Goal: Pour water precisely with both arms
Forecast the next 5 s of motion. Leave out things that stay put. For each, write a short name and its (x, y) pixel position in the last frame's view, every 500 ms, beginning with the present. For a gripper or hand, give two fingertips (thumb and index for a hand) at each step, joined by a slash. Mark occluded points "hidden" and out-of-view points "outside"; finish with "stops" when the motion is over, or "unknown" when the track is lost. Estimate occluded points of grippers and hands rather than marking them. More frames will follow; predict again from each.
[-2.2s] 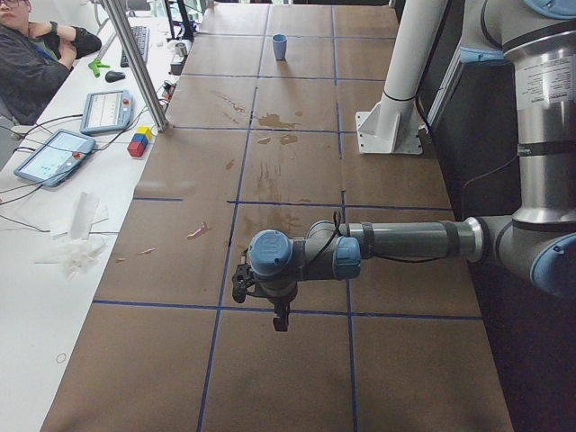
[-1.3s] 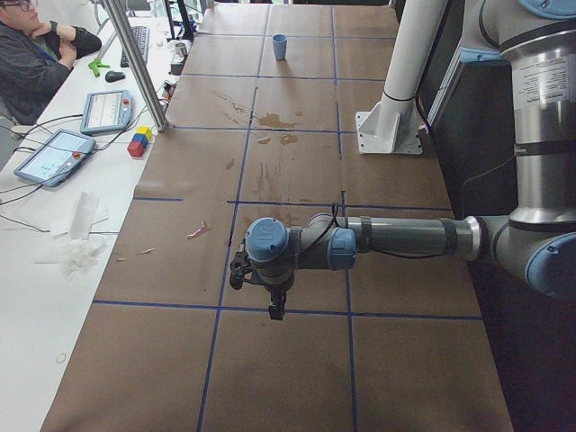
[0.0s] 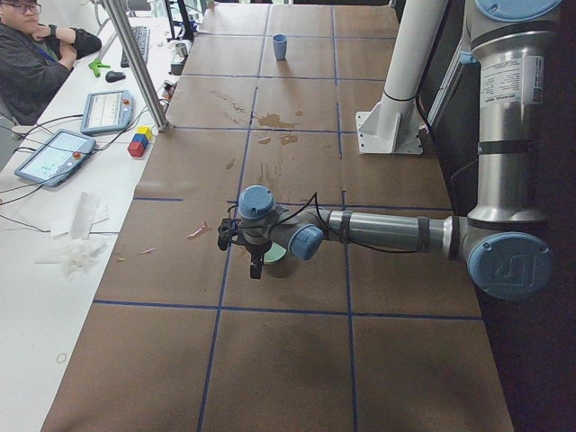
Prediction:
light green bowl: (272, 250) (270, 250) (268, 250) (266, 225) (265, 186) (263, 147) (270, 136) (276, 127) (280, 124) stops
robot's left gripper: (257, 274)/(261, 248) (266, 274)/(266, 249) (271, 268)/(271, 256) (271, 254)/(271, 253) (263, 211)/(263, 210) (268, 160)/(268, 159) (281, 137)/(281, 136) (284, 133)/(284, 133) (286, 132)/(286, 131) (287, 134)/(287, 134) (287, 137)/(286, 132)

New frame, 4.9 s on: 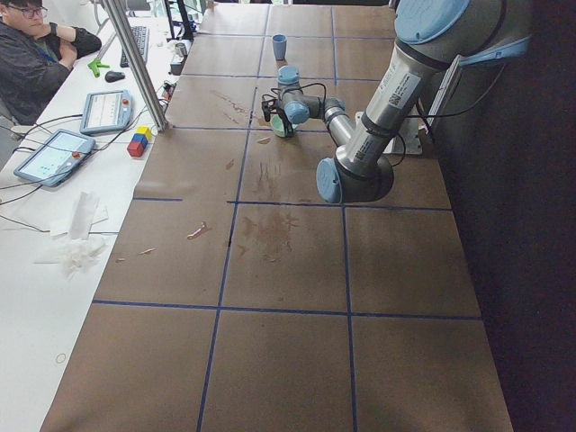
hand on the right: (38, 28)/(33, 34) (38, 28)/(34, 34) (39, 28)/(34, 34) (39, 28)/(34, 34) (38, 28)/(34, 34) (38, 28)/(33, 34) (38, 28)/(33, 34) (38, 28)/(33, 34) (37, 28)/(33, 34) (37, 28)/(32, 34) (47, 43)/(43, 53)
robot's left gripper: (288, 136)/(287, 133) (283, 140)/(281, 125) (280, 146)/(278, 129) stops
robot's right gripper: (309, 1)/outside outside outside (291, 3)/outside (290, 23)/(289, 17) (295, 43)/(294, 34) (295, 51)/(295, 42) (291, 54)/(291, 44) (285, 57)/(286, 47) stops

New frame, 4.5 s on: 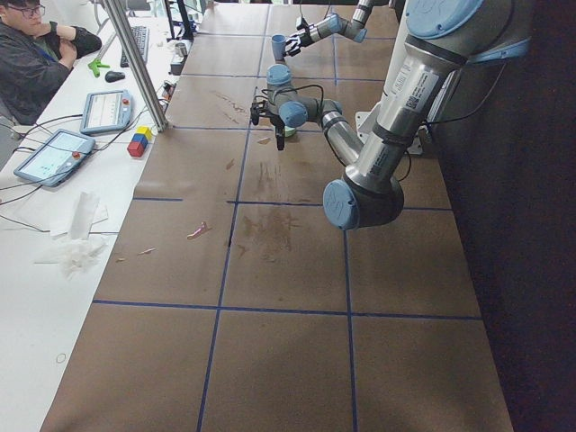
hand on the left: (63, 41)/(71, 43) (64, 48)/(71, 51) (64, 55)/(72, 58) (65, 59)/(72, 63) stops
hand on the right: (37, 28)/(32, 34) (48, 44)/(43, 53) (58, 60)/(54, 73) (66, 71)/(61, 85) stops
robot's right gripper: (284, 55)/(285, 45) (282, 54)/(283, 44) (281, 53)/(282, 43) (279, 53)/(280, 43) (278, 53)/(279, 43) (276, 52)/(278, 42) (273, 50)/(274, 41) (270, 48)/(271, 38) (271, 48)/(269, 37) (271, 64)/(267, 52) (276, 86)/(271, 71)

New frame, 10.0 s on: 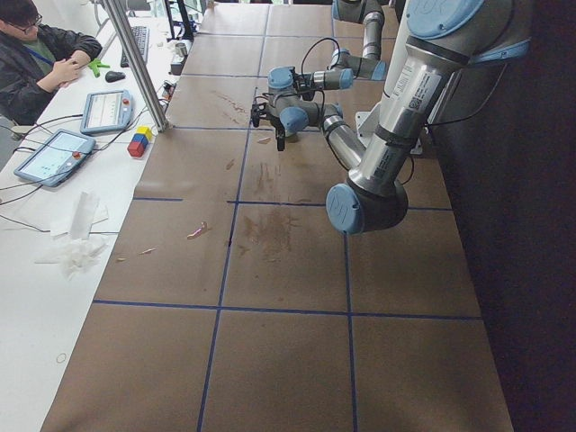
blue cup: hidden hidden hidden hidden hidden (273, 84) (274, 69) (278, 55) (280, 49) stops
robot's right gripper: (278, 94)/(273, 79) (278, 94)/(273, 80) (278, 95)/(273, 80) (277, 95)/(273, 80) (277, 102)/(272, 85) (274, 96)/(272, 84) (274, 77)/(274, 67) (278, 60)/(278, 51) (280, 55)/(280, 46) stops

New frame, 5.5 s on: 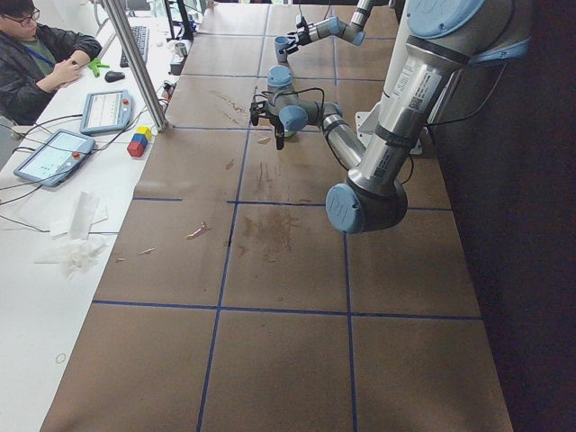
hand on the left: (72, 60)/(80, 65) (72, 60)/(80, 65) (71, 60)/(79, 64) (69, 59)/(77, 64) (45, 46)/(43, 48) (29, 36)/(20, 37) stops
hand on the right: (69, 71)/(63, 85) (69, 71)/(63, 85) (68, 69)/(62, 81) (66, 66)/(61, 77) (51, 41)/(45, 48) (41, 24)/(33, 29) stops
robot's right gripper: (281, 52)/(281, 42) (281, 52)/(282, 42) (287, 54)/(287, 45) (294, 57)/(293, 48) (298, 55)/(296, 46) (302, 48)/(299, 39) (305, 41)/(302, 33) (305, 33)/(301, 26) (300, 20)/(297, 13) (300, 8)/(296, 2) (302, 9)/(299, 5)

